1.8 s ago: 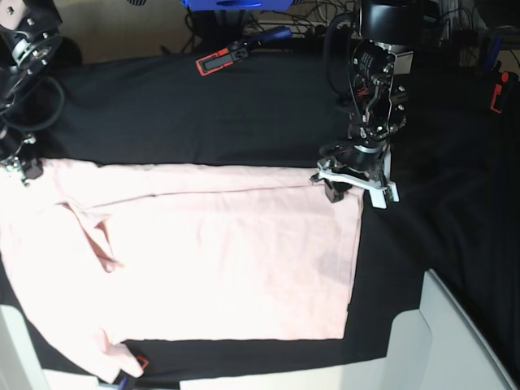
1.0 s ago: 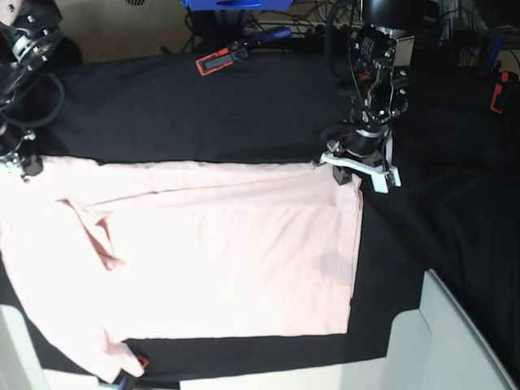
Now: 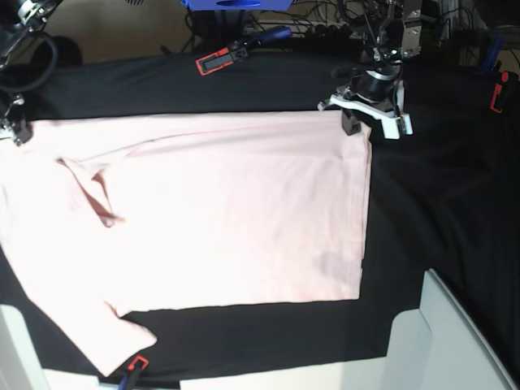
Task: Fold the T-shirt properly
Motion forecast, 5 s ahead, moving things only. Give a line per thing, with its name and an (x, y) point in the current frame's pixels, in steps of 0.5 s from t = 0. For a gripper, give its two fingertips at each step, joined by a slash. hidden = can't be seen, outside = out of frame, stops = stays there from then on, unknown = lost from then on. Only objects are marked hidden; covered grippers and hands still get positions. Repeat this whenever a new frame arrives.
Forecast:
pale pink T-shirt: (176, 216) (187, 199) (189, 191) (192, 188) stops
left gripper: (25, 139)/(29, 132) (36, 119)/(41, 113) (38, 107)/(43, 101) (40, 110)/(46, 102) (34, 96)/(40, 87) (24, 87)/(32, 76) outside (15, 206)/(0, 188) (10, 231)/(0, 211) (36, 231)/(25, 205) (47, 225)/(36, 199)
right gripper: (351, 133)/(356, 127) (377, 118)/(382, 113) (382, 114)/(387, 108) (382, 107)/(387, 101) (387, 104)/(394, 98) (407, 93)/(417, 88) (435, 123)/(444, 116) (422, 184)/(425, 169) (410, 208)/(410, 190) (412, 205)/(411, 187) (411, 199)/(411, 183)

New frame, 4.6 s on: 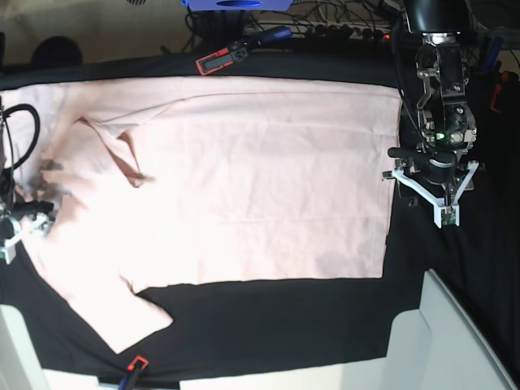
left gripper: (45, 227)/(34, 200) (48, 224)/(37, 198) (40, 221)/(36, 196) (22, 224)/(20, 196) (32, 220)/(31, 193) (29, 213)/(29, 197) (24, 209)/(25, 201) stops
right gripper: (413, 202)/(412, 185) (411, 198)/(411, 182) (412, 200)/(412, 183) (409, 201)/(411, 185) (416, 201)/(418, 185) (418, 202)/(419, 185) (409, 207)/(412, 190) (379, 225)/(390, 208) (356, 238)/(373, 221) (355, 240)/(368, 225) (365, 235)/(369, 227)

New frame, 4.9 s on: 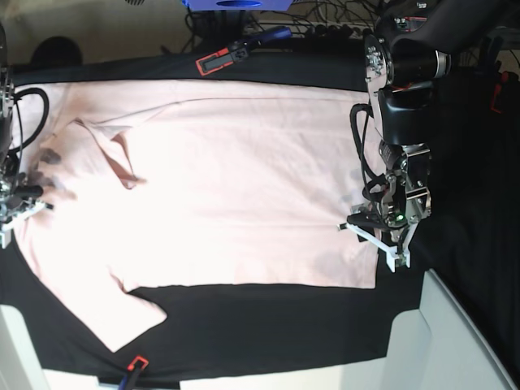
left gripper: (24, 208)/(25, 201) (26, 208)/(27, 201) (21, 213)/(22, 205) (19, 214)/(20, 207) (20, 212)/(21, 205) (20, 212)/(21, 205) (20, 212)/(21, 204) (20, 214)/(20, 207) (18, 221)/(19, 214) (14, 226)/(15, 220) (8, 208)/(10, 202)
right gripper: (362, 237)/(366, 229) (377, 224)/(380, 218) (381, 232)/(384, 224) (382, 237)/(389, 225) (379, 239)/(396, 218) (365, 244)/(382, 218) (360, 242)/(372, 221) (369, 235)/(375, 225) (375, 238)/(380, 230) (379, 239)/(383, 232) (377, 218)/(381, 211)

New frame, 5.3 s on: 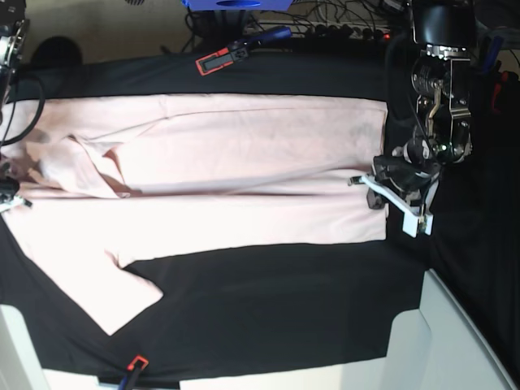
left gripper: (6, 196)/(7, 189) (16, 193)/(16, 181) (20, 209)/(15, 185) (22, 249)/(12, 221) (34, 244)/(26, 216) (35, 225)/(33, 207) (37, 216)/(38, 206) (38, 216)/(39, 208) (38, 216)/(39, 208) (36, 224)/(37, 216) (33, 234)/(34, 227)
right gripper: (375, 206)/(379, 199) (371, 181)/(380, 171) (366, 176)/(388, 154) (373, 203)/(396, 182) (384, 213)/(405, 191) (387, 205)/(408, 186) (376, 211)/(397, 192) (355, 226)/(377, 208) (346, 235)/(367, 218) (352, 241)/(368, 228) (361, 248)/(370, 238)

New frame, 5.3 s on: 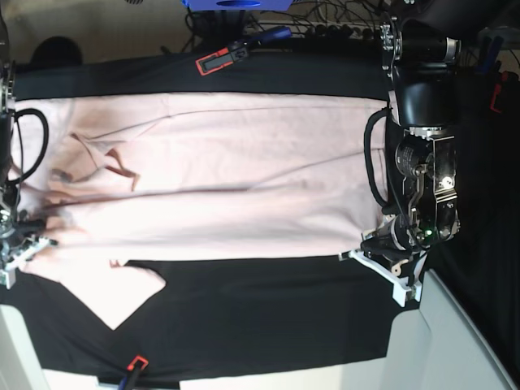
pale pink T-shirt: (184, 183) (185, 186) (185, 187) (185, 186) (184, 183) (182, 179) (181, 175) (179, 170) (178, 165) stops
left gripper: (31, 241)/(32, 234) (23, 248)/(24, 241) (18, 249)/(19, 241) (20, 241)/(21, 234) (21, 235)/(22, 228) (22, 229)/(23, 221) (27, 216)/(28, 209) (33, 202)/(34, 195) (39, 188)/(40, 180) (34, 202)/(32, 186) (29, 217)/(24, 191)
right gripper: (367, 252)/(372, 245) (370, 262)/(375, 256) (373, 268)/(378, 262) (374, 266)/(379, 260) (374, 257)/(379, 250) (374, 247)/(379, 241) (371, 231)/(376, 225) (367, 214)/(372, 207) (363, 196)/(368, 189) (365, 207)/(373, 196) (366, 219)/(378, 202)

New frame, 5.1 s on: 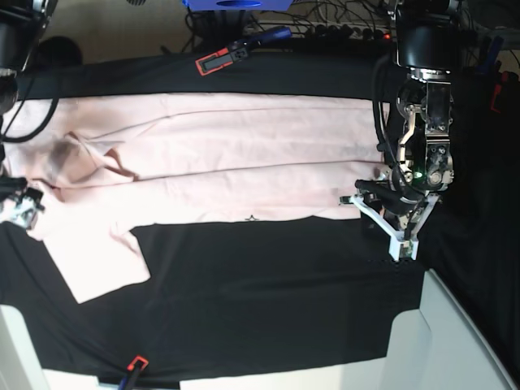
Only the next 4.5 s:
left gripper: (28, 220)/(22, 193) (46, 265)/(39, 236) (101, 247)/(98, 220) (111, 243)/(109, 224) (120, 240)/(120, 227) (123, 238)/(123, 230) (113, 240)/(113, 234) (103, 228)/(103, 222) (94, 199)/(94, 193) (91, 159)/(91, 152)
right gripper: (366, 221)/(379, 203) (387, 212)/(397, 195) stops

